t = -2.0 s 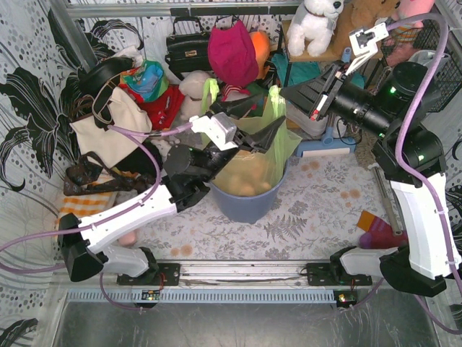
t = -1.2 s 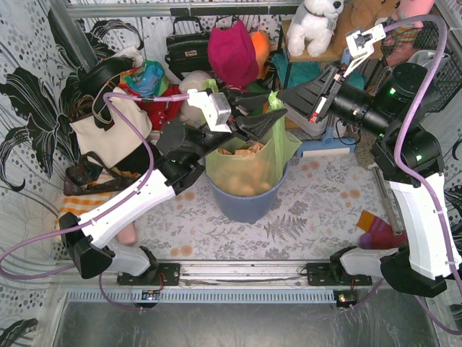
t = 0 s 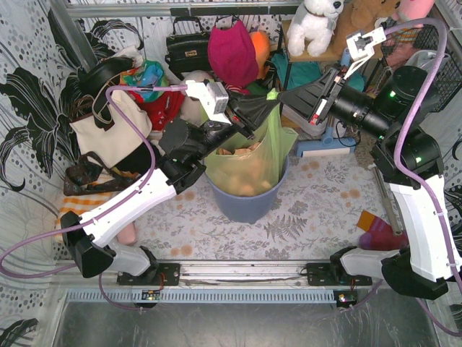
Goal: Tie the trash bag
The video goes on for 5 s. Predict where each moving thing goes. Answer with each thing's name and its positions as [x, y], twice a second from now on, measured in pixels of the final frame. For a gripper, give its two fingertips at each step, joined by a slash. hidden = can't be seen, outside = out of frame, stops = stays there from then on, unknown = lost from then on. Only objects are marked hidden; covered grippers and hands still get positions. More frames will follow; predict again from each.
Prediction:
robot's left gripper: [276, 92]/[276, 93] [277, 103]/[277, 103] [278, 104]/[278, 104] [280, 103]/[280, 103] [280, 106]/[284, 113] [282, 110]/[282, 111] [282, 110]/[282, 111] [276, 102]/[285, 118] [272, 80]/[284, 99] [276, 81]/[287, 100] [279, 93]/[288, 107]
robot's right gripper: [279, 94]/[279, 94] [277, 89]/[281, 87] [272, 97]/[276, 94] [273, 98]/[273, 98] [278, 86]/[278, 86] [279, 88]/[286, 84] [277, 103]/[286, 98] [283, 97]/[283, 97] stops

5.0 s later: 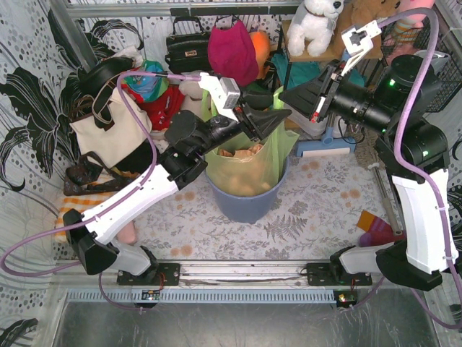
green trash bag: [248, 147] [248, 147] [248, 147] [247, 149] [246, 155] stops
robot's left gripper: [280, 93]/[289, 107] [282, 94]/[289, 105] [281, 94]/[287, 103] [283, 102]/[283, 102] [280, 128]/[280, 128] [275, 133]/[275, 133] [274, 135]/[274, 135] [271, 132]/[271, 132] [267, 120]/[267, 120] [265, 126]/[265, 126] [263, 127]/[263, 127]
robot's right gripper: [280, 94]/[280, 94] [280, 95]/[280, 95] [281, 96]/[281, 96] [280, 96]/[280, 96] [259, 87]/[264, 83] [225, 94]/[230, 90] [218, 90]/[220, 88] [218, 78]/[218, 78] [209, 84]/[209, 84] [219, 86]/[221, 85] [219, 84]/[219, 84]

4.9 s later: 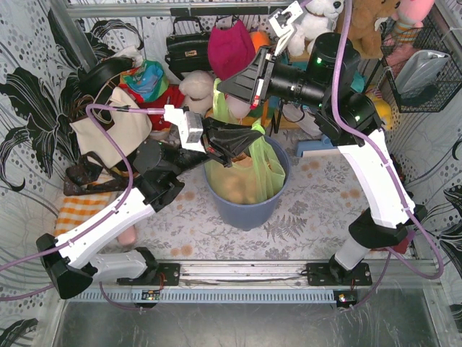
robot's left gripper: [263, 127]/[263, 127] [268, 116]/[268, 116] [283, 111]/[283, 111] [263, 124]/[263, 124] [247, 122]/[247, 122] [241, 117]/[241, 117] [242, 118]/[243, 119] [245, 121]/[245, 122] [239, 109]/[247, 122] [212, 86]/[227, 100] [216, 95]/[231, 102]
robot's right gripper: [219, 85]/[219, 84] [208, 79]/[208, 79] [194, 86]/[194, 86] [233, 89]/[233, 89] [248, 107]/[248, 107] [253, 135]/[253, 135] [250, 137]/[253, 136] [234, 135]/[246, 123] [239, 130]/[239, 130] [242, 127]/[242, 127] [253, 125]/[253, 125]

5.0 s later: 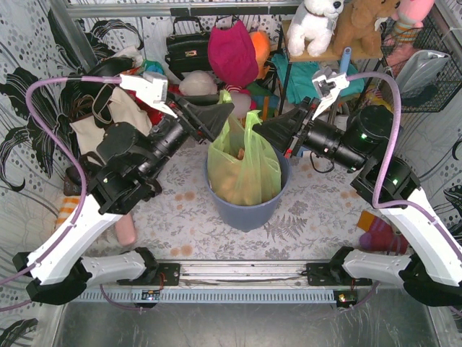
green trash bag: [243, 156] [244, 154] [233, 153] [230, 159] [232, 156] [232, 158] [233, 160] [234, 159] [234, 160] [234, 161] [234, 164]
blue trash bin: [247, 184] [247, 184] [235, 186] stops
robot's left gripper: [217, 96]/[232, 103] [227, 98]/[227, 98] [210, 91]/[210, 91] [197, 105]/[197, 105] [195, 90]/[196, 90] [180, 86]/[192, 96] [248, 130]/[251, 147] [248, 143]/[252, 155] [252, 133]/[260, 143] [242, 118]/[257, 134] [243, 111]/[258, 131]
robot's right gripper: [253, 125]/[253, 125] [259, 117]/[259, 117] [265, 76]/[265, 76] [271, 96]/[271, 96] [270, 90]/[270, 90] [258, 92]/[264, 88] [259, 88]/[272, 82] [257, 97]/[263, 95] [259, 95]/[259, 95] [254, 104]/[254, 104] [249, 119]/[249, 119]

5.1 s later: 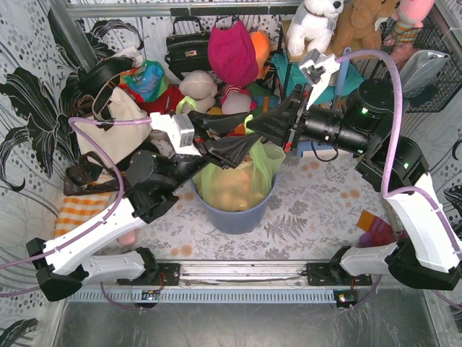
green trash bag: [234, 165] [234, 167] [233, 170] [232, 174] [232, 174] [232, 175] [232, 175] [232, 172] [231, 168] [232, 166] [230, 170]
robot's left gripper: [247, 113]/[260, 131] [260, 126]/[261, 129] [259, 147]/[259, 147] [253, 157]/[253, 157] [253, 157]/[253, 157] [251, 158]/[251, 158] [251, 158]/[251, 158] [253, 155]/[253, 155] [250, 146]/[250, 146] [237, 148]/[237, 148] [231, 145]/[231, 145]
robot's right gripper: [247, 123]/[247, 123] [247, 125]/[247, 125] [234, 107]/[241, 93] [192, 107]/[200, 96] [187, 113]/[193, 102] [187, 119]/[192, 108] [182, 120]/[186, 112] [186, 107]/[186, 107] [198, 95]/[198, 95] [239, 110]/[239, 110] [234, 149]/[234, 149]

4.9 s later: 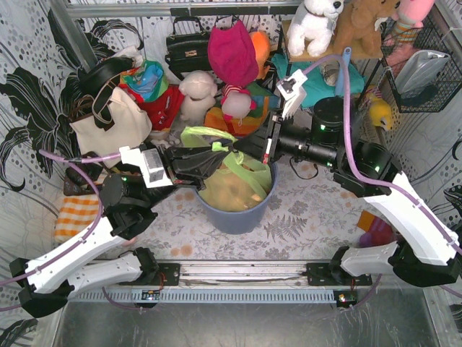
robot's left gripper: [231, 145]/[231, 145] [232, 143]/[232, 143] [233, 142]/[233, 142] [233, 142]/[233, 142] [234, 142]/[234, 142] [238, 143]/[238, 143] [239, 144]/[239, 144] [235, 140]/[241, 149] [172, 109]/[192, 123] [186, 121]/[207, 127] [214, 127]/[224, 134]
robot's right gripper: [234, 144]/[234, 144] [236, 166]/[236, 166] [244, 173]/[244, 173] [227, 183]/[227, 183] [222, 164]/[222, 164] [225, 146]/[225, 146] [217, 142]/[217, 142] [220, 132]/[220, 132] [227, 130]/[227, 130] stops

